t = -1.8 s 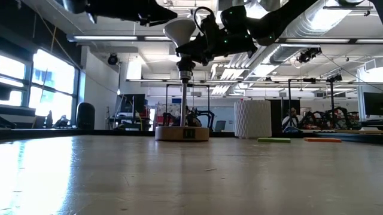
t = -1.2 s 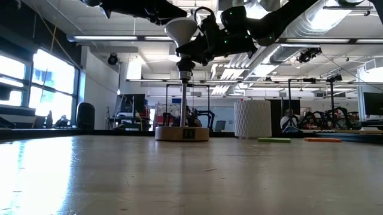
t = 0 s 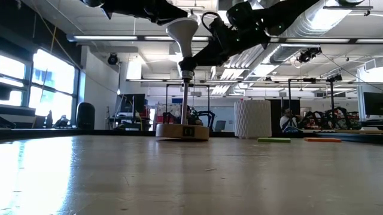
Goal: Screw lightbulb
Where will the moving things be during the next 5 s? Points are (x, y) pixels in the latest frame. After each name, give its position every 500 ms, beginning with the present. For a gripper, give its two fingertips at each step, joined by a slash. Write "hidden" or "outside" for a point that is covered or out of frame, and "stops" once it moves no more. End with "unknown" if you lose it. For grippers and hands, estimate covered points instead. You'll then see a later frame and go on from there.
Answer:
lamp stand with round wooden base: (185, 103) (185, 103) (183, 105) (183, 105) (183, 105) (183, 105) (183, 105) (183, 105) (183, 105) (180, 105) (177, 105)
robot's left gripper: (186, 18)/(186, 17) (187, 17)/(187, 16) (188, 14)/(188, 12) (181, 3)/(181, 2) (165, 35)/(165, 34) (175, 50)/(177, 49) (184, 50)/(187, 46) (186, 51)/(189, 47) (188, 53)/(191, 48) (189, 50)/(192, 47) (189, 49)/(189, 45)
robot's right gripper: (191, 59)/(192, 64) (205, 10)/(205, 17) (186, 16)/(186, 24) (189, 23)/(188, 30) stops

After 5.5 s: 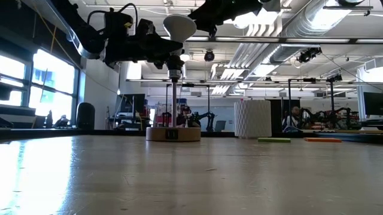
white light bulb: (178, 35) (179, 33) (176, 32) (172, 34) (173, 35) (176, 33) (178, 32) (177, 32) (175, 32) (173, 32) (176, 17)
robot's left gripper: (185, 50)/(183, 46) (186, 47)/(185, 43) (182, 46)/(181, 42) (183, 54)/(182, 50) (183, 56)/(182, 52) (188, 55)/(185, 51) (187, 56)/(185, 52) (187, 57)/(184, 52) (186, 59)/(182, 54) (180, 60)/(175, 55) (181, 63)/(174, 55)
robot's right gripper: (188, 20)/(187, 28) (202, 3)/(201, 12) (212, 32)/(210, 40) (186, 35)/(181, 48) (183, 37)/(180, 47) (186, 38)/(177, 48) (184, 25)/(169, 36) (182, 24)/(167, 33) (175, 29)/(167, 35) (170, 33)/(164, 38) (172, 21)/(166, 27)

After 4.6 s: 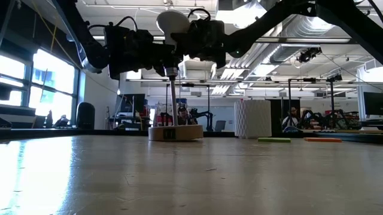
white light bulb: (173, 32) (177, 13) (200, 0) (187, 14) (181, 24) (178, 29) (175, 35) (175, 37) (175, 38) (169, 38) (166, 38)
lamp stand with round wooden base: (174, 103) (177, 105) (175, 105) (175, 105) (176, 104) (176, 104) (176, 104) (172, 105) (169, 105) (167, 105) (164, 105)
robot's left gripper: (180, 60)/(175, 55) (181, 63)/(174, 54) (171, 47)/(164, 38) (163, 78)/(159, 71) (186, 94)/(181, 88) (189, 83)/(183, 77) (188, 85)/(187, 84) (187, 89)/(186, 88) (178, 92)/(177, 89) (179, 93)/(179, 90) (183, 91)/(184, 91)
robot's right gripper: (170, 33)/(163, 39) (175, 15)/(168, 20) outside/(188, 4) (183, 18)/(176, 23) (180, 25)/(174, 30) (176, 35)/(170, 40) (174, 43)/(168, 48) (171, 50)/(167, 56) (168, 48)/(165, 54) (163, 57)/(161, 62) (160, 61)/(162, 65)

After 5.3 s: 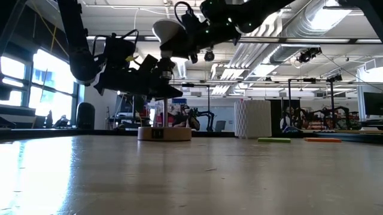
robot's left gripper: (184, 92)/(184, 92) (184, 93)/(184, 93) (185, 93)/(185, 93) (178, 90)/(180, 88) (170, 71)/(173, 69) (154, 54)/(157, 50) (151, 39)/(154, 35) (153, 24)/(156, 22) (166, 11)/(168, 8) (173, 35)/(174, 32) (172, 36)/(174, 33)

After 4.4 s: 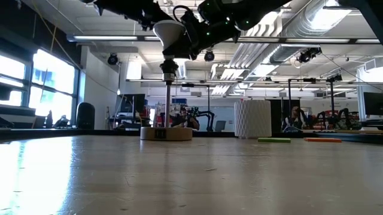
robot's right gripper: (162, 65)/(164, 68) (162, 64)/(164, 69) (170, 59)/(172, 63) (178, 62)/(181, 65) (198, 50)/(201, 54) (208, 63)/(212, 70) (202, 44)/(205, 54) (201, 41)/(205, 48) (205, 30)/(198, 44) (193, 31)/(179, 44) (183, 34)/(166, 46)

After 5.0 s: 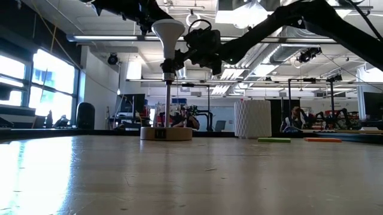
white light bulb: (168, 38) (168, 38) (168, 38) (166, 40) (167, 40) (183, 8) (219, 26) (244, 113) (247, 122) stops
lamp stand with round wooden base: (168, 106) (168, 106) (168, 106) (170, 106) (177, 107) stops
robot's left gripper: (172, 37)/(174, 32) (173, 36)/(175, 31) (173, 37)/(175, 32) (163, 32)/(164, 28) (145, 40)/(147, 37) (138, 48)/(139, 44) (141, 38)/(143, 34) (151, 58)/(151, 54) (161, 78)/(162, 74) (158, 86)/(158, 81) (157, 89)/(156, 85)
robot's right gripper: (183, 34)/(166, 46) (172, 32)/(157, 41) (165, 36)/(157, 40) (162, 41)/(157, 46) (160, 44)/(157, 48) (177, 3)/(173, 8) (217, 37)/(214, 44) (251, 124)/(249, 128) (259, 143)/(255, 147) (263, 139)/(257, 144) (264, 134)/(258, 141)

